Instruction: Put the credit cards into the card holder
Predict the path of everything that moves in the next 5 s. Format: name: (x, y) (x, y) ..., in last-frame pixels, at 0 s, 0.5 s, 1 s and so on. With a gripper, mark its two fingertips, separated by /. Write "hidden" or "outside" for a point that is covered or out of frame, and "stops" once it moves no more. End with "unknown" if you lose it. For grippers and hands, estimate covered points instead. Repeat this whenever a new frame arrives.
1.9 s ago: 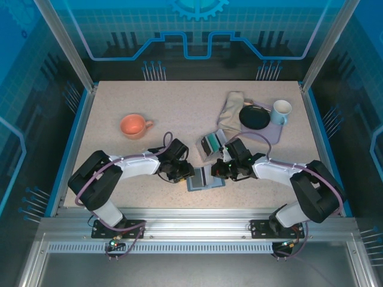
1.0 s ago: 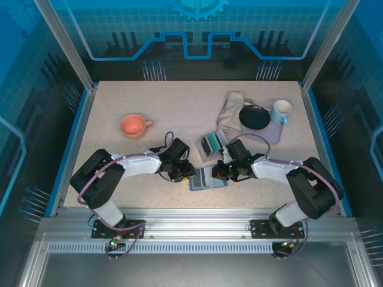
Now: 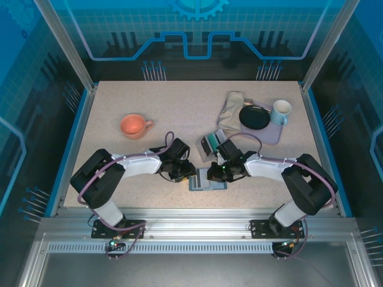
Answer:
robot's left gripper: (188, 178)/(194, 176) (188, 178)/(195, 175) (194, 172)/(201, 170) (202, 176)/(206, 175) (198, 176)/(203, 174) (185, 159)/(192, 154) (190, 151)/(196, 145) (183, 155)/(189, 149) stops
robot's right gripper: (208, 178)/(209, 179) (204, 177)/(207, 178) (215, 179)/(216, 179) (221, 179)/(222, 179) (224, 173)/(227, 173) (210, 147)/(216, 145) (206, 145)/(212, 142) (206, 147)/(211, 144) (208, 145)/(213, 141) stops

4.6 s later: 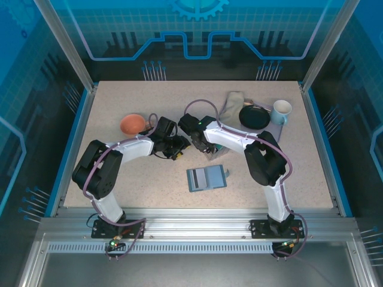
black credit card: (208, 146) (209, 146) (209, 146) (210, 145) (211, 145) (213, 144) (215, 143) (212, 136) (214, 137) (214, 136) (211, 147)
robot's left gripper: (182, 154)/(188, 147) (182, 154)/(188, 147) (182, 154)/(188, 147) (182, 154)/(188, 148) (182, 154)/(188, 148) (182, 154)/(188, 148) (182, 154)/(188, 148) (181, 153)/(188, 145) (199, 141)/(205, 132) (212, 134)/(214, 132) (211, 138)/(213, 136)
robot's right gripper: (209, 143)/(212, 141) (210, 143)/(213, 140) (210, 144)/(216, 140) (212, 143)/(216, 140) (213, 142)/(216, 140) (214, 142)/(217, 140) (215, 140)/(217, 139) (218, 136)/(218, 136) (219, 137)/(219, 137) stops

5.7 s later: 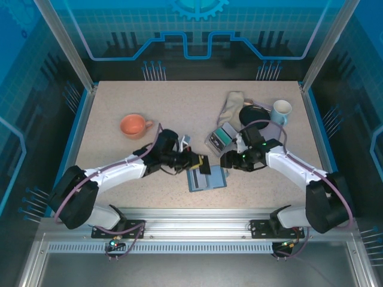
black credit card: (204, 164) (200, 176) (199, 177) (199, 177) (200, 177) (199, 176) (195, 174) (198, 175) (204, 177) (209, 178) (212, 178)
robot's left gripper: (201, 163)/(201, 163) (198, 175)/(198, 175) (195, 176)/(195, 176) (195, 176)/(196, 176) (196, 176)/(196, 176) (196, 176)/(196, 176) (188, 171)/(188, 171) (200, 172)/(200, 172) (202, 175)/(202, 175) (207, 176)/(207, 176) (209, 176)/(209, 176)
robot's right gripper: (222, 165)/(234, 167) (218, 179)/(232, 176) (223, 176)/(230, 174) (224, 175)/(232, 173) (218, 172)/(234, 168) (220, 173)/(230, 171) (216, 179)/(228, 178) (220, 174)/(233, 176) (221, 178)/(232, 178) (226, 178)/(228, 179) (226, 179)/(228, 179)

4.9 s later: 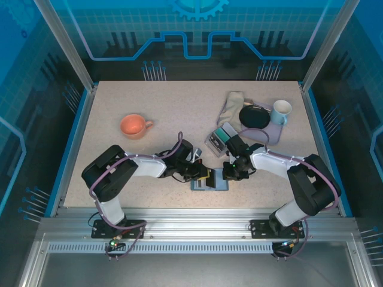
robot's left gripper: (208, 176)/(208, 176) (213, 177)/(213, 177) (209, 179)/(212, 178) (213, 177)/(213, 177) (211, 178)/(215, 177) (191, 174)/(203, 171) (185, 176)/(196, 172) (190, 177)/(198, 174) (200, 169)/(202, 168) (215, 176)/(220, 174) (215, 175)/(220, 173)
robot's right gripper: (226, 178)/(228, 179) (226, 179)/(228, 179) (225, 178)/(228, 179) (226, 179)/(227, 179) (225, 178)/(231, 179) (228, 178)/(234, 179) (226, 177)/(231, 178) (226, 178)/(228, 179) (225, 178)/(227, 178) (227, 174)/(234, 176) (231, 174)/(235, 175)

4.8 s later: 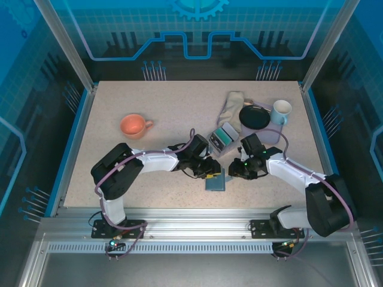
robot's left gripper: (215, 175)/(220, 173) (215, 175)/(220, 173) (215, 175)/(220, 173) (212, 173)/(219, 170) (202, 175)/(208, 174) (199, 179)/(206, 178) (200, 180)/(207, 178) (202, 180)/(209, 178) stops
robot's right gripper: (231, 174)/(236, 175) (232, 175)/(235, 176) (233, 176)/(235, 176) (229, 175)/(229, 175) (228, 174)/(228, 174) (228, 174)/(228, 174) (228, 174)/(228, 174) (222, 174)/(222, 174) (218, 176)/(218, 176) stops

